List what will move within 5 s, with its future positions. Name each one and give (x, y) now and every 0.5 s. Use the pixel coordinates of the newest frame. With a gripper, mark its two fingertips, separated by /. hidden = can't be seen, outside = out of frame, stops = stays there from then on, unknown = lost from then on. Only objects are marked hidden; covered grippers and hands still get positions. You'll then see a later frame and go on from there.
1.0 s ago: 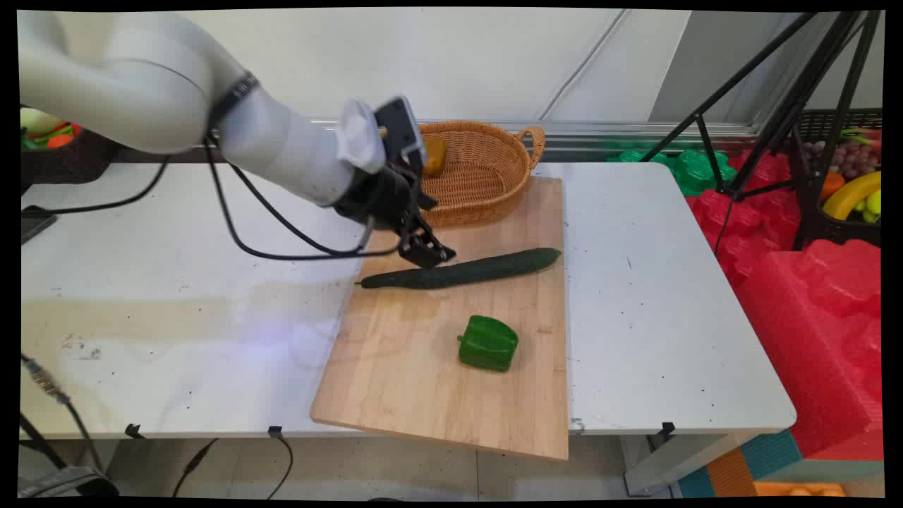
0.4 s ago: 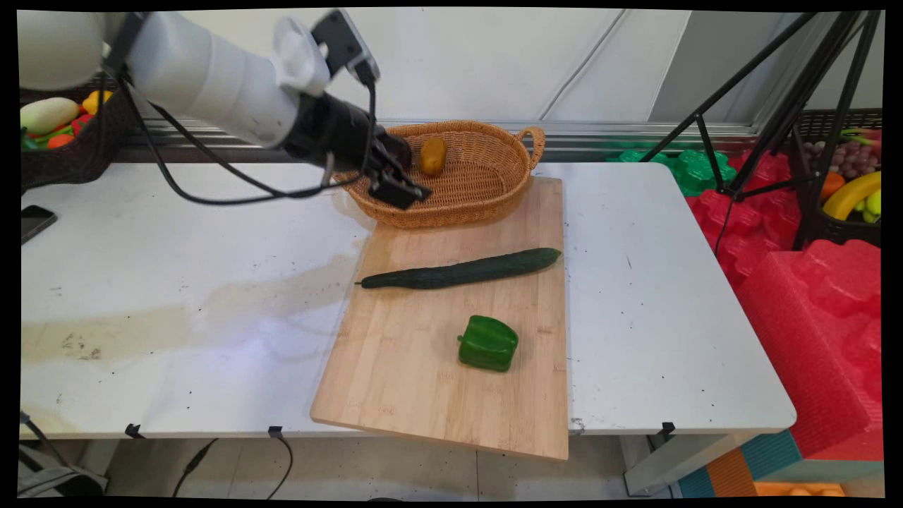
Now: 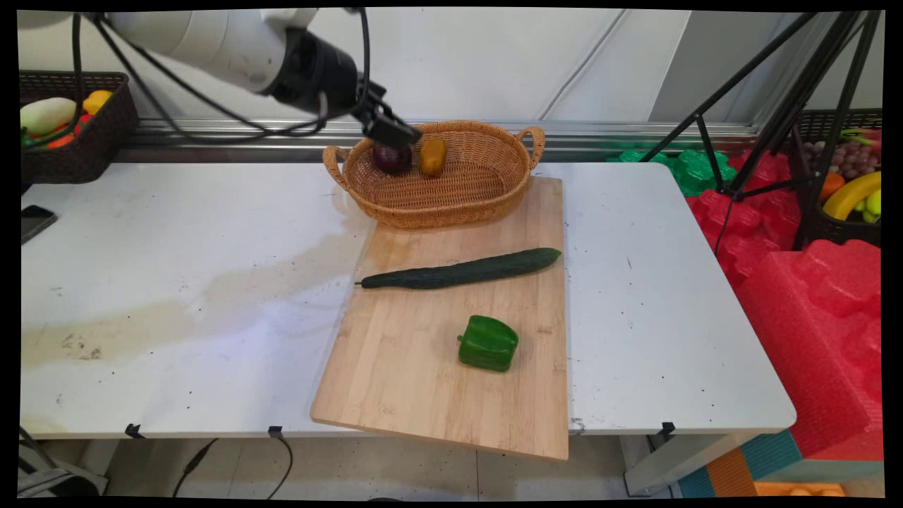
yellow-brown potato: (432, 155) (432, 155) (432, 155) (432, 155) (432, 155) (432, 155) (433, 154) (434, 151) (443, 132) (452, 104) (444, 109)
black robot gripper: (418, 138)/(394, 111) (416, 105)/(398, 87) (424, 109)/(407, 93) (433, 122)/(417, 107) (444, 137)/(423, 122) (454, 152)/(425, 135) (456, 155)/(427, 138) (455, 151)/(430, 137) (460, 133)/(437, 122) (469, 108)/(449, 93) (462, 116)/(443, 95)

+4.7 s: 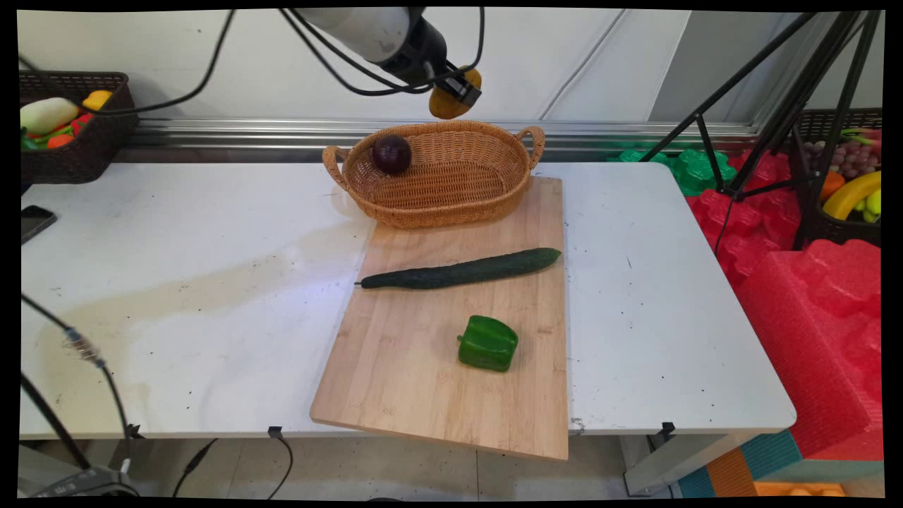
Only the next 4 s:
yellow-brown potato: (454, 95) (438, 116) (420, 142) (389, 202) (380, 239) (400, 255) (423, 270) (434, 286) (434, 301)
black robot gripper: (473, 100)/(453, 83) (457, 124)/(439, 101) (438, 154)/(422, 124) (402, 220)/(390, 184) (394, 257)/(384, 221) (414, 272)/(403, 238) (435, 286)/(424, 255) (444, 302)/(433, 273) (444, 318)/(433, 289)

